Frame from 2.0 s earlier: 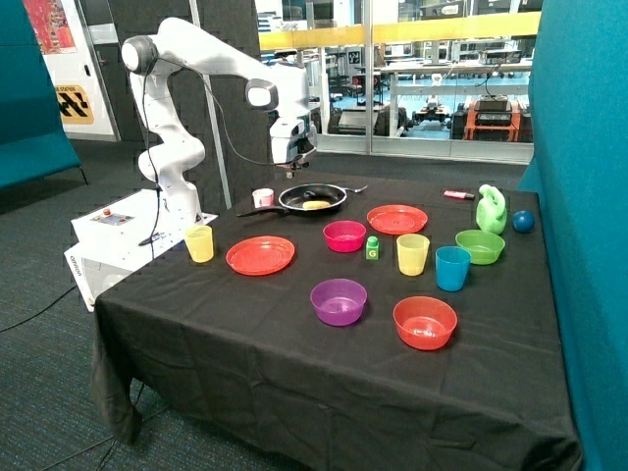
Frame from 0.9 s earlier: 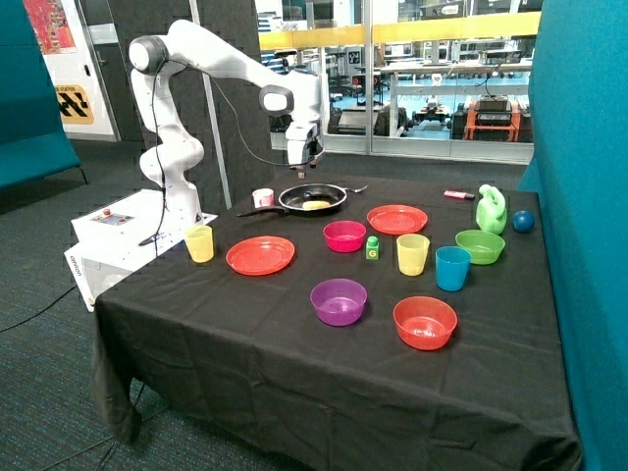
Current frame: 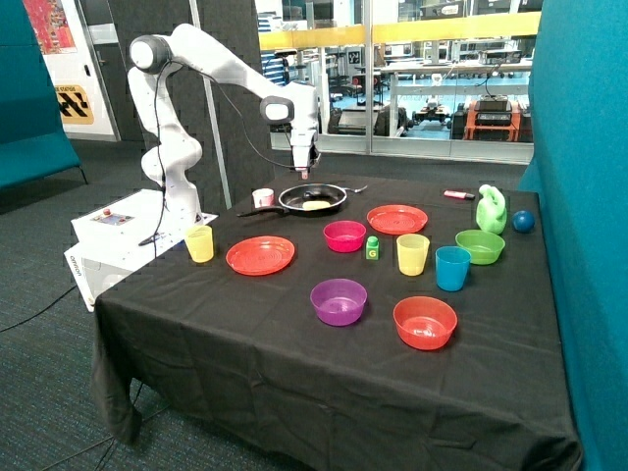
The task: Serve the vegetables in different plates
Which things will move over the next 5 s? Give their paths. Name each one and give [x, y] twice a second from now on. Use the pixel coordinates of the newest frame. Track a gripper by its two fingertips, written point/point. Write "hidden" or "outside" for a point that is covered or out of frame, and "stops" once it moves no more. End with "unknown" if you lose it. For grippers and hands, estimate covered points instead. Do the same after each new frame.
gripper: [307, 178]/[309, 174] [304, 184]/[306, 178] [303, 188]/[306, 182] [304, 193]/[306, 186] [305, 196]/[308, 190] [308, 197]/[310, 191] [308, 199]/[311, 193] [309, 200]/[311, 194] stops

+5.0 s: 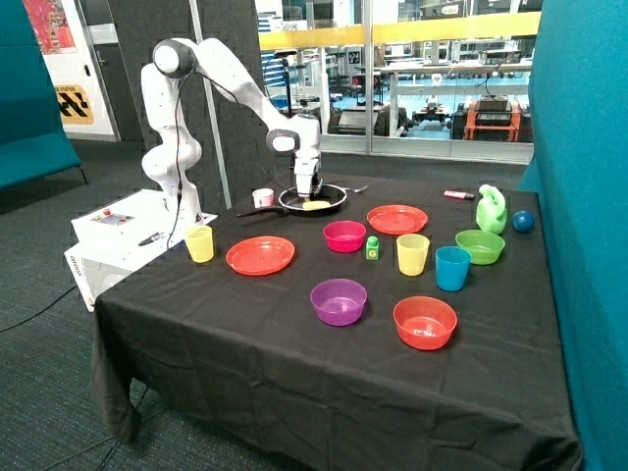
small dark purple toy eggplant: [310, 195] [310, 195] [309, 194] [315, 183] [325, 176] [338, 176] [346, 178] [358, 184] [368, 191] [374, 200] [380, 208]
gripper: [310, 203]/[312, 198] [309, 202]/[311, 197] [310, 199]/[311, 195] [315, 186]/[316, 182] [324, 180]/[326, 176] [338, 179]/[339, 175] [346, 182]/[348, 178] [358, 187]/[361, 182] [368, 197]/[371, 192] [377, 207]/[379, 202] [382, 215]/[384, 209]

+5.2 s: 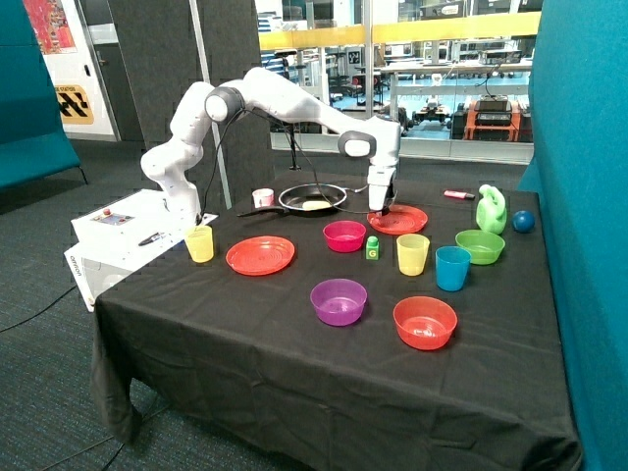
gripper: [381, 215]/[384, 210] [376, 214]/[378, 209] [378, 215]/[381, 207] [378, 210]/[381, 201] [360, 196]/[363, 188] [338, 180]/[340, 174] [316, 174]/[317, 169] [300, 177]/[301, 172] [298, 184]/[299, 179] [303, 193]/[304, 187] [309, 197]/[309, 192]

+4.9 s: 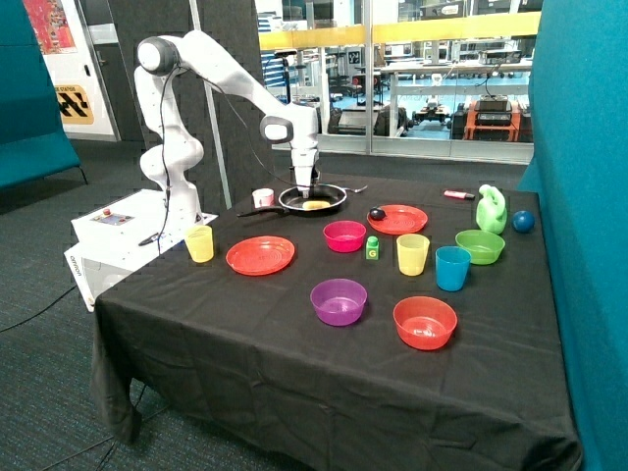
gripper: [307, 197]/[308, 191] [311, 201]/[312, 194] [315, 204]/[316, 197] [318, 208]/[319, 202] [320, 209]/[320, 203] [320, 209]/[320, 204] [318, 209]/[318, 205] stops

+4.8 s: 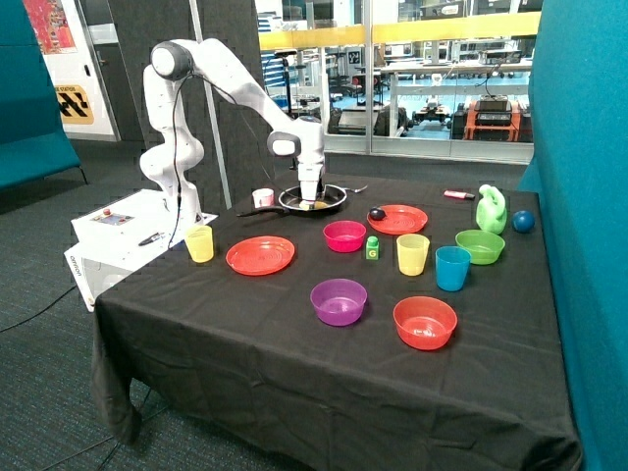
yellow toy corn: [313, 205] [313, 198] [308, 186] [297, 182] [283, 186] [270, 198] [260, 215] [254, 232] [256, 245] [258, 249] [260, 250]
gripper: [313, 209]/[314, 205] [314, 202]/[314, 199] [311, 188]/[313, 184] [297, 184]/[301, 180] [280, 190]/[285, 186] [265, 202]/[272, 198] [255, 219]/[263, 214] [249, 235]/[257, 230] [250, 247]/[259, 242] [253, 251]/[261, 246] [254, 252]/[262, 247]

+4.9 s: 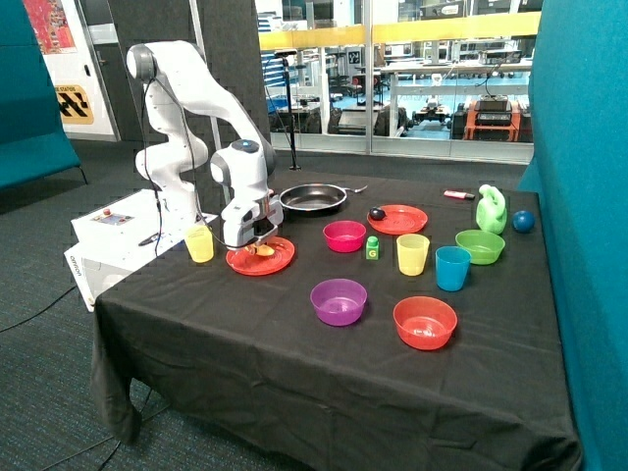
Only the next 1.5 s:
gripper: [254, 252]/[262, 247] [251, 254]/[264, 245] [248, 250]/[263, 240] [247, 238]/[263, 226]

